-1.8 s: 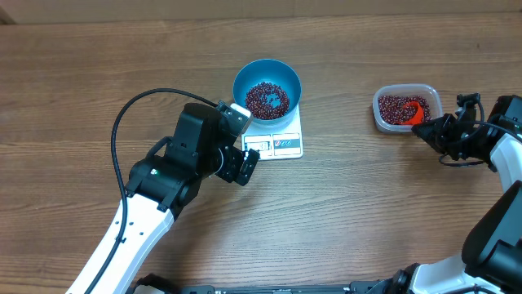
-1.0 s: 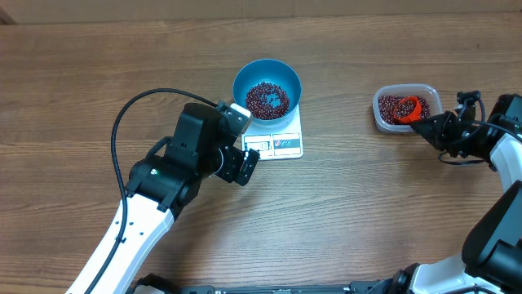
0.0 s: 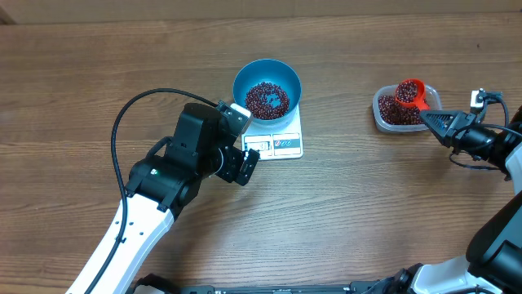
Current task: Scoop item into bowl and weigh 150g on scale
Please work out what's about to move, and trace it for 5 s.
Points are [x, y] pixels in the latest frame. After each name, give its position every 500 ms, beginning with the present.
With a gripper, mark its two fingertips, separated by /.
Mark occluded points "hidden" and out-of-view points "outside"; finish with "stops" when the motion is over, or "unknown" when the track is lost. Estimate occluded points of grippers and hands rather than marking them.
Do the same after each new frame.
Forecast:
red measuring scoop: [412, 95] [383, 92] [341, 89] [322, 85] [303, 81] [285, 78] [282, 76] [279, 76] [306, 74] [353, 72] [400, 69]
robot's right gripper: [420, 115]/[420, 115] [389, 112]/[389, 112] [355, 108]/[355, 108] [321, 107]/[321, 107] [302, 101]/[302, 101] [298, 96]/[298, 96] [299, 94]/[299, 94] [298, 91]/[299, 90] [299, 89]/[299, 89] [360, 70]/[361, 70] [407, 91]/[407, 91]

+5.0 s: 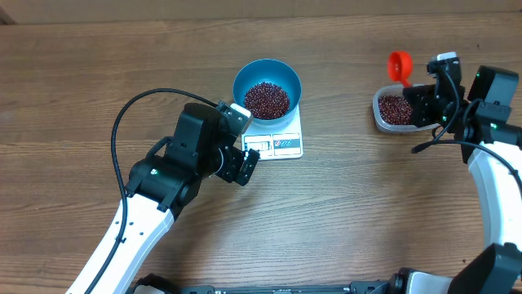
red measuring scoop: [400, 69] [413, 91] [421, 108] [416, 109] [408, 110] [402, 111] stops
robot's right gripper: [407, 91]/[407, 91] [426, 115]/[426, 115] [420, 126]/[420, 126] [416, 126]/[416, 126] [406, 126]/[406, 126] [400, 128]/[400, 128] stops

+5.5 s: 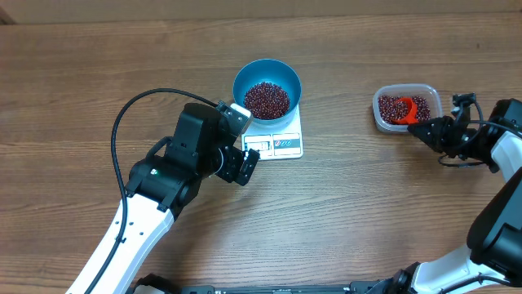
red measuring scoop: [407, 112] [412, 106] [409, 100] [364, 99] [325, 97] [296, 89] [285, 81] [281, 77] [278, 76] [277, 76] [274, 78]
robot's right gripper: [410, 128]/[410, 128] [418, 124]/[418, 124] [416, 120]/[416, 120] [387, 117]/[387, 117] [334, 120]/[334, 120] [316, 107]/[316, 107] [293, 97]/[293, 97] stops

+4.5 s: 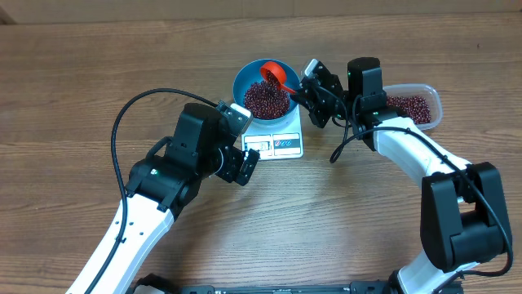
red measuring scoop: [277, 76] [274, 78] [288, 74] [349, 64] [408, 88] [417, 95] [417, 96] [417, 96] [414, 95] [404, 94] [411, 100]
robot's right gripper: [293, 95]/[293, 95] [293, 94]/[293, 94] [301, 89]/[301, 89] [376, 90]/[376, 90] [420, 114]/[420, 114] [417, 116]/[417, 116] [416, 116]/[416, 116] [416, 116]/[417, 116] [414, 115]/[414, 115] [405, 112]/[405, 112] [408, 119]/[408, 119]

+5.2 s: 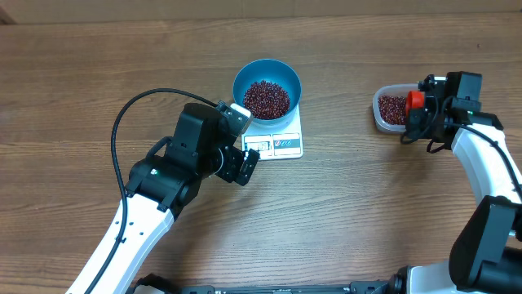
red measuring scoop: [414, 103] [416, 102] [412, 104] [405, 106] [397, 108] [395, 109] [398, 107] [401, 103] [391, 99] [361, 94] [326, 87]
robot's right gripper: [413, 122]/[413, 122] [416, 123]/[416, 123] [409, 124]/[409, 124] [397, 125]/[397, 125] [392, 126]/[392, 126] [396, 127]/[396, 127] [402, 123]/[402, 123] [412, 124]/[412, 124] [406, 118]/[406, 118] [364, 115]/[364, 115] [326, 99]/[326, 99]

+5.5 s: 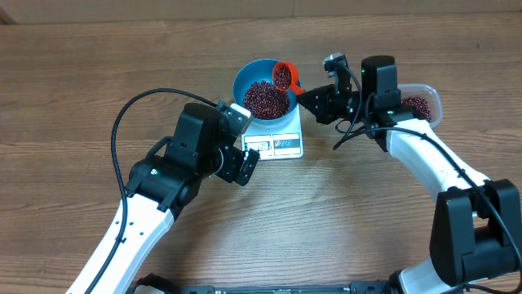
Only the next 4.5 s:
red measuring scoop: [288, 78] [286, 77] [285, 79] [283, 80] [283, 80] [287, 79] [314, 65] [364, 69] [416, 92] [409, 101]
robot's right gripper: [300, 98]/[300, 98] [302, 96]/[302, 96] [302, 96]/[302, 96] [302, 96]/[302, 96] [302, 97]/[302, 96] [306, 94]/[306, 94] [313, 91]/[313, 91] [380, 93]/[380, 93] [419, 114]/[419, 114] [409, 125]/[409, 125]

